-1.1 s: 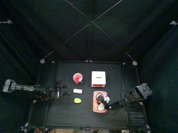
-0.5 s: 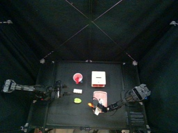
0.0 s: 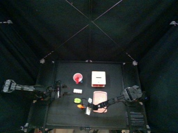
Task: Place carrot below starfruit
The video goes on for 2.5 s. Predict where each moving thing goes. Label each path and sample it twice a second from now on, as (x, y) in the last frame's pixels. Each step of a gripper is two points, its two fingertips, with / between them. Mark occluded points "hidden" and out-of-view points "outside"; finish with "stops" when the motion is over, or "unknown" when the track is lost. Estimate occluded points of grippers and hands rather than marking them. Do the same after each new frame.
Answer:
orange toy carrot: (81, 107) (77, 110) stops
robot's right gripper: (81, 109)/(82, 104) (77, 113)/(78, 108) stops

